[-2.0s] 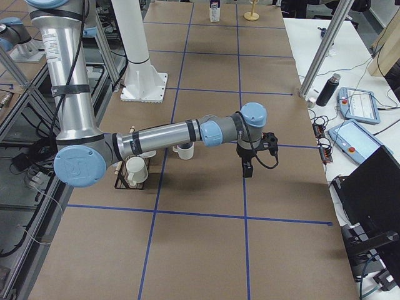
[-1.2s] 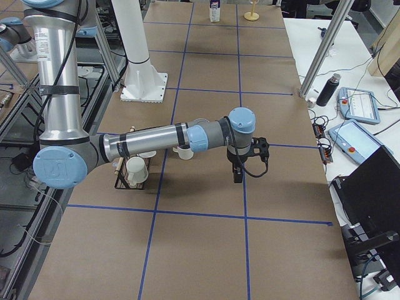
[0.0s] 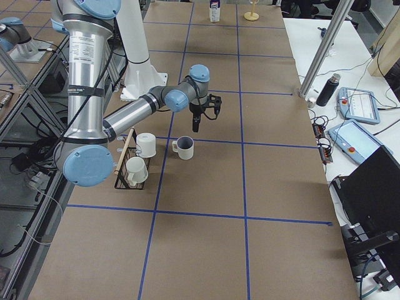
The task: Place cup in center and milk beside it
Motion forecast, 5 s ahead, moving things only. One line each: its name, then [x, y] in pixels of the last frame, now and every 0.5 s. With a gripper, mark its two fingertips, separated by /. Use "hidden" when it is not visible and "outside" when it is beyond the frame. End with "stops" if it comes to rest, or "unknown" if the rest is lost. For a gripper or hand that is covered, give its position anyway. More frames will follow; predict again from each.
white mug with dark interior: [184, 148] [184, 148] [184, 148] [189, 139] [196, 128] [217, 108] [239, 87] [240, 86] [240, 85] [240, 85] hidden
left gripper: [195, 133]/[196, 130] [191, 138]/[192, 135] [186, 143]/[188, 140] [191, 135]/[192, 131] [198, 123]/[198, 120] [219, 102]/[219, 99] [241, 81]/[241, 79] [242, 78]/[242, 75] [242, 85]/[243, 83] [240, 108]/[240, 105] [232, 125]/[234, 123]

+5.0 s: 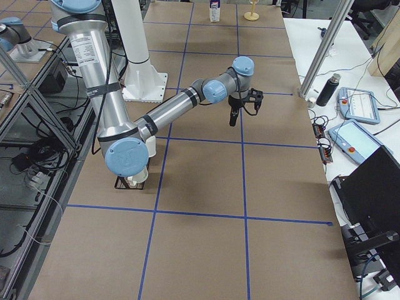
blue and white milk carton: [214, 11] [214, 11] [214, 11] [224, 11] [237, 12] [247, 36] [247, 56] [246, 63] [246, 65] stops
left gripper: [232, 126]/[233, 124] [231, 129]/[232, 126] [230, 131]/[231, 128] [227, 133]/[229, 130] [225, 134]/[226, 132] [224, 140]/[225, 137] [224, 144]/[224, 141] [225, 146]/[225, 143] [226, 147]/[226, 144] [227, 148]/[227, 145] [227, 161]/[227, 158]
right gripper: outside outside outside outside outside [252, 26]/[252, 23] [252, 41]/[252, 39] [249, 40]/[249, 38] [245, 32]/[245, 29] [241, 23]/[241, 21] outside

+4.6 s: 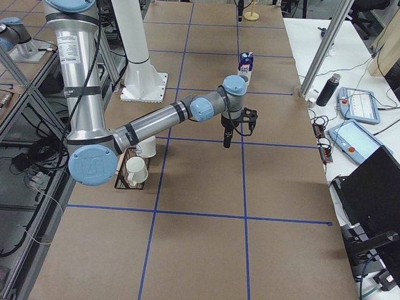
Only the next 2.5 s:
left gripper: [227, 148]/[227, 145] [227, 166]/[227, 162] [227, 181]/[228, 178] [230, 184]/[231, 180] [233, 186]/[233, 182] [234, 189]/[234, 185]

